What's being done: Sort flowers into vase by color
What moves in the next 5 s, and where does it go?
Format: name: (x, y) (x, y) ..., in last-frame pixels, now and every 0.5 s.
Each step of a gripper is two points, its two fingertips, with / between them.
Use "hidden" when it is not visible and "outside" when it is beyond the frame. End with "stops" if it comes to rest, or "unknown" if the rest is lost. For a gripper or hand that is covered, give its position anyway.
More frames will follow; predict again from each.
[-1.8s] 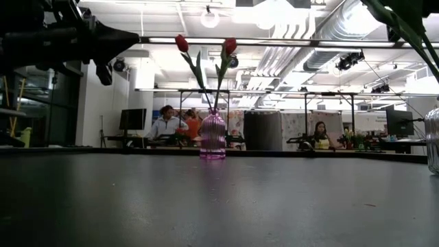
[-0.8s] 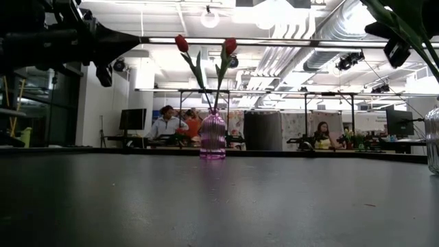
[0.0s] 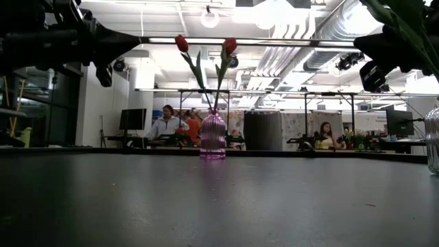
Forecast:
left gripper: (140, 41)/(139, 38) (140, 42)/(139, 38) (134, 40)/(133, 36) (108, 18)/(106, 16) (88, 0)/(85, 0) (96, 11)/(93, 10) (110, 55)/(109, 52) stops
right gripper: (354, 45)/(355, 40) (351, 56)/(353, 52) stops

